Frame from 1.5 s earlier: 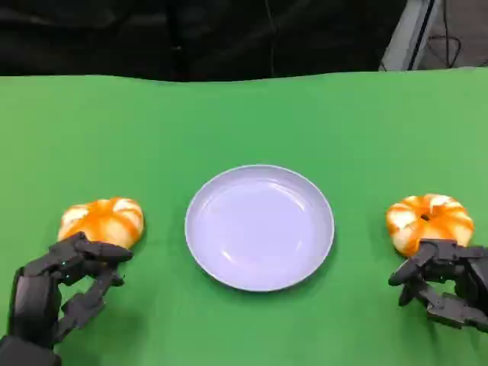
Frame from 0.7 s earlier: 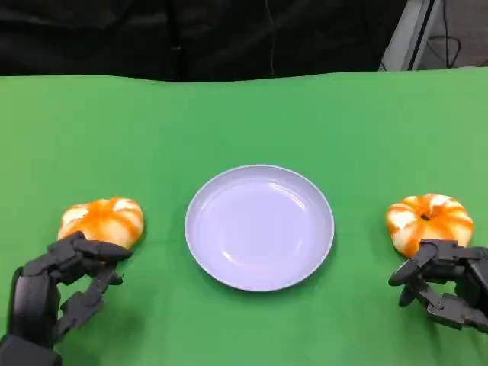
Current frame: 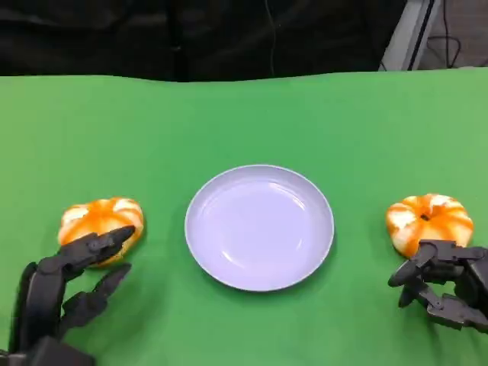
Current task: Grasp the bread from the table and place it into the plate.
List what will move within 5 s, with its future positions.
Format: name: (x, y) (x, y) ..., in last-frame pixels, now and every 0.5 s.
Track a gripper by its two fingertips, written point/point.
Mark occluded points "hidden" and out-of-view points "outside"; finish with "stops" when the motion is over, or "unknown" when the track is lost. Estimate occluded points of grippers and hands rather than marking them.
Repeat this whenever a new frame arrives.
left gripper: (130, 265)/(134, 228) (128, 265)/(126, 216) (127, 265)/(118, 204) (125, 265)/(111, 192) (120, 268)/(101, 190) (119, 267)/(100, 188) (122, 263)/(107, 188) (124, 260)/(114, 190) (126, 257)/(121, 191) (127, 254)/(123, 194) (127, 251)/(122, 198)

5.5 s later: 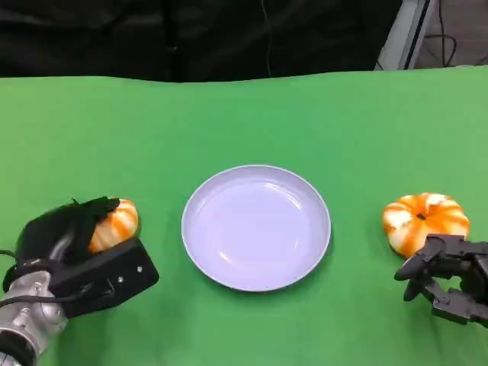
orange striped bread roll: (97, 231) (92, 231) (88, 229) (90, 221) (100, 203) (119, 186) (149, 177) (186, 181) (218, 195) (238, 203) (251, 202)
left gripper: (122, 248)/(119, 201) (113, 246)/(111, 209) (110, 250)/(106, 211) (111, 246)/(108, 205) (121, 229)/(119, 188) (140, 213)/(139, 171) (168, 203)/(170, 163) (202, 208)/(207, 168) (232, 223)/(239, 182) (252, 231)/(261, 191) (263, 230)/(274, 190)

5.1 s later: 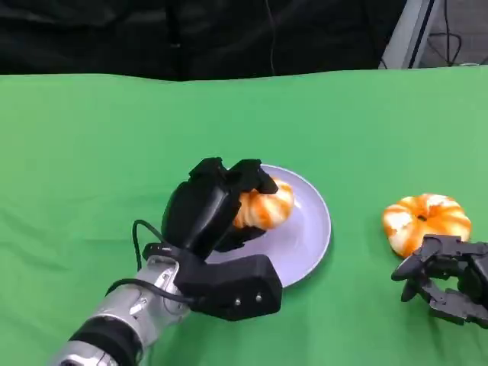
orange striped bread roll: (254, 201) (257, 201) (260, 211) (261, 220) (262, 221) (260, 221) (259, 219) (258, 217) (260, 214) (264, 217) (266, 227)
left gripper: (265, 230)/(277, 189) (268, 230)/(280, 189) (268, 239)/(287, 199) (267, 249)/(288, 206) (266, 250)/(287, 203) (269, 251)/(286, 198) (271, 250)/(284, 195) (272, 249)/(283, 193) (273, 246)/(283, 188) (275, 243)/(284, 183) (271, 246)/(281, 184)

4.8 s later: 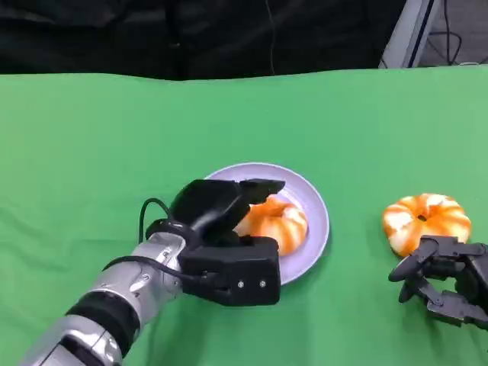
left gripper: (275, 243)/(285, 183) (265, 250)/(275, 186) (249, 254)/(256, 188) (229, 256)/(230, 188) (203, 253)/(204, 192) (169, 247)/(169, 197) (131, 236)/(132, 201) (111, 239)/(122, 217) (106, 247)/(126, 233) (104, 252)/(124, 240) (101, 256)/(122, 246)

